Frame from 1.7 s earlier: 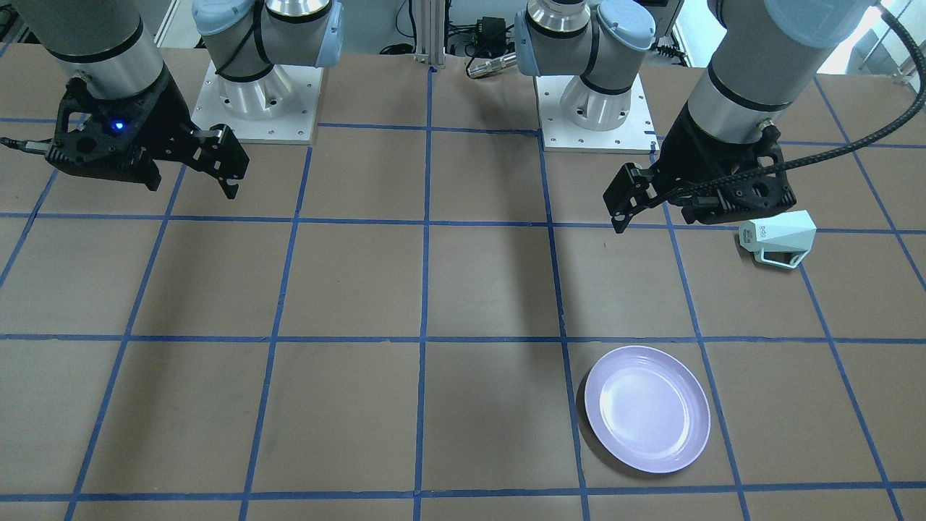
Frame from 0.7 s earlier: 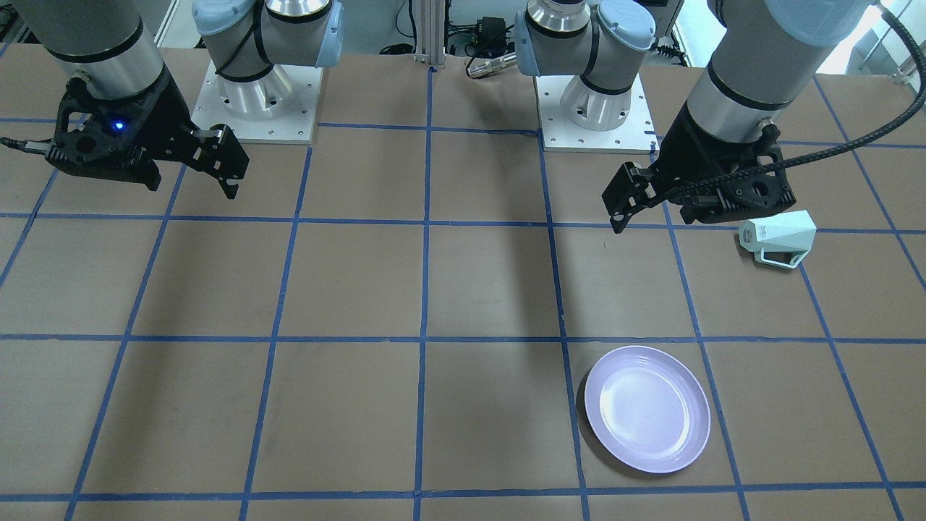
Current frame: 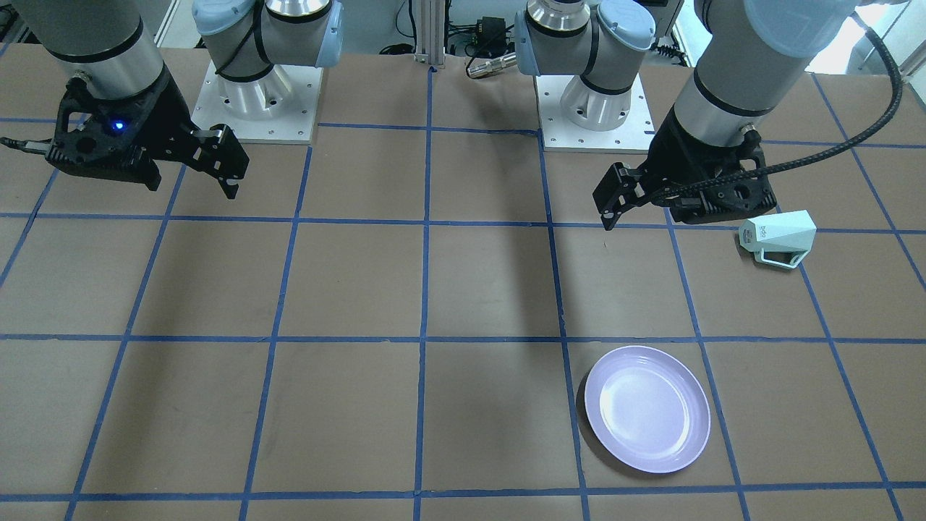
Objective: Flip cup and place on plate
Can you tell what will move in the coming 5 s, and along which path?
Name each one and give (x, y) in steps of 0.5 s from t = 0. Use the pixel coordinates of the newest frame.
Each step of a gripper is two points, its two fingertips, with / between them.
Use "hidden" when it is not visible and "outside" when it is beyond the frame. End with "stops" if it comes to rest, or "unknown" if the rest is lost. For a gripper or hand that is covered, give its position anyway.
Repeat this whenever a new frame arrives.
robot's left gripper: (671, 219)/(608, 227) (673, 220)/(611, 229) (726, 226)/(666, 238) (821, 227)/(766, 236) (881, 219)/(834, 223) (892, 211)/(853, 211) (879, 217)/(846, 210) (853, 229)/(827, 219) (827, 235)/(808, 224) (809, 235)/(794, 224) (796, 233)/(785, 222)

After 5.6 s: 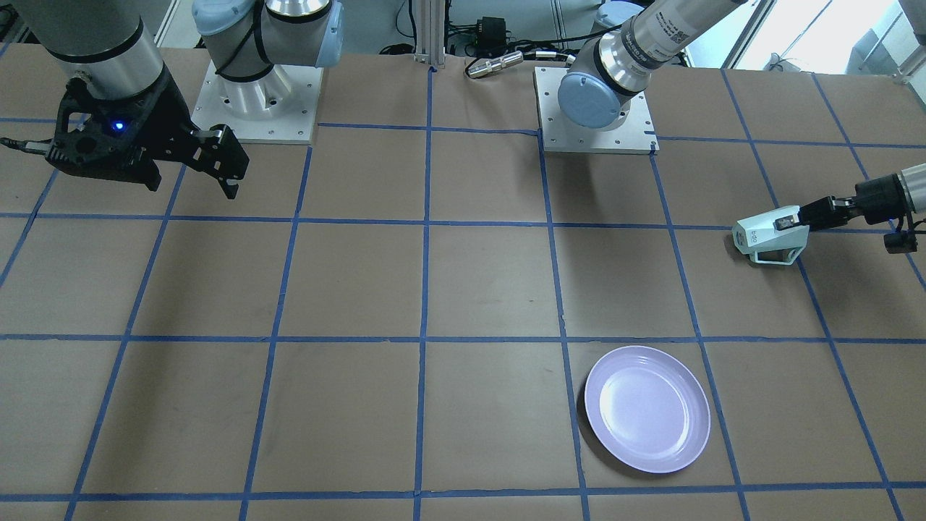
mint green faceted cup: (771, 234) (798, 246) (825, 259) (844, 273) (800, 304) (758, 334) (719, 365) (682, 394) (672, 400) stops
robot's left gripper: (781, 228)/(777, 225) (808, 229)/(808, 229) (849, 235)/(847, 235) (840, 268)/(838, 268) (772, 298)/(769, 298) (727, 328)/(724, 327) (686, 357)/(683, 356) (667, 373)/(665, 372) (652, 381)/(650, 380) (652, 384)/(634, 374) (693, 373)/(631, 351)

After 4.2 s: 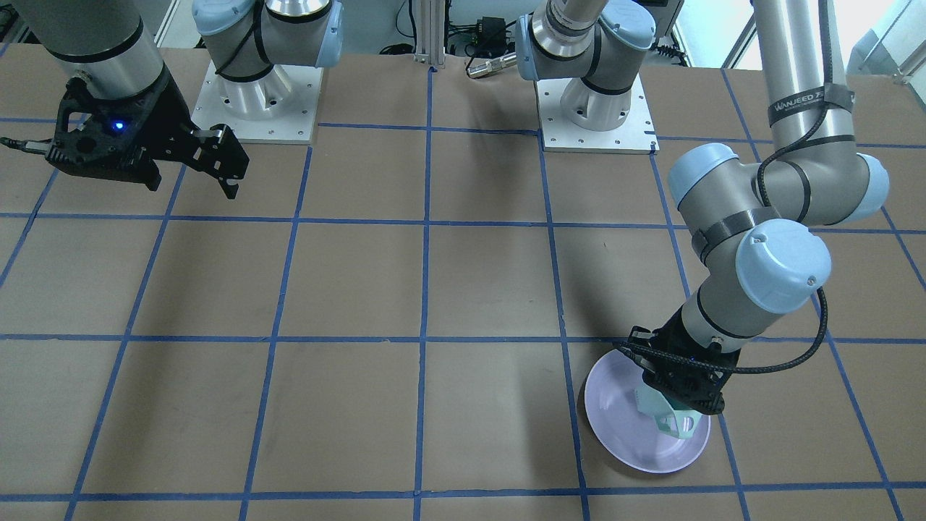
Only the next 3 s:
robot's left gripper: (650, 381)/(647, 380) (661, 384)/(628, 367) (706, 352)/(640, 338) (731, 297)/(662, 301) (706, 262)/(638, 266) (685, 242)/(618, 245) (686, 237)/(619, 241)

